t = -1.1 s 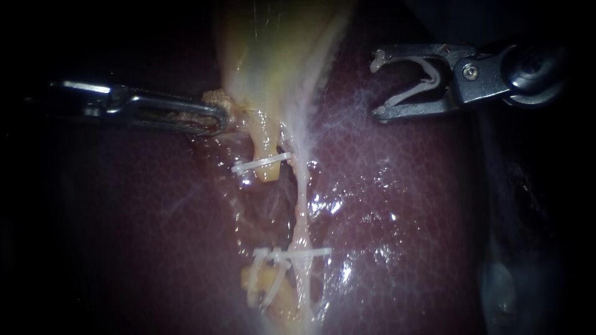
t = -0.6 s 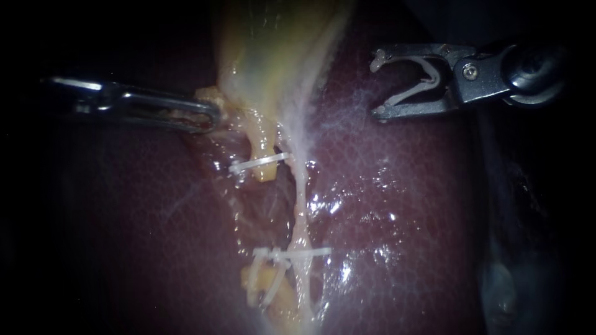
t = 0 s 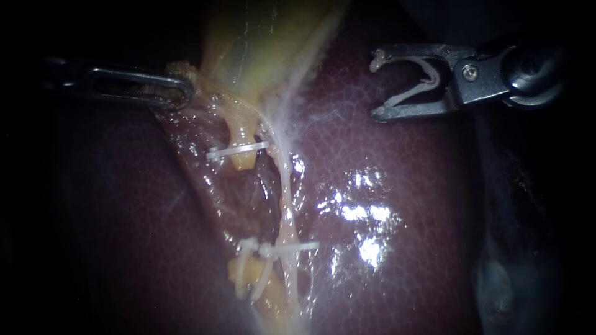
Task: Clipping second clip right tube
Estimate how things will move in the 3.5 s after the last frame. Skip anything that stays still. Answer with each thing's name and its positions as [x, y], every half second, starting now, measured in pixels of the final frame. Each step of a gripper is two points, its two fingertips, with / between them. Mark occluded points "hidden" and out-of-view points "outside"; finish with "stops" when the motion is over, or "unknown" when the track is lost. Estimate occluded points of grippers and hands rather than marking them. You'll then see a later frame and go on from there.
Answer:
white surgical clip: [408, 79] [398, 127] [361, 186] [332, 212] [305, 224] [289, 230] stops
right gripper: [374, 54]/[372, 115] [365, 103]/[362, 162] [333, 166]/[327, 220] [308, 195]/[299, 243] [281, 211]/[273, 253] [257, 215]/[257, 256] [251, 231]/[254, 254] [250, 235]/[253, 252]

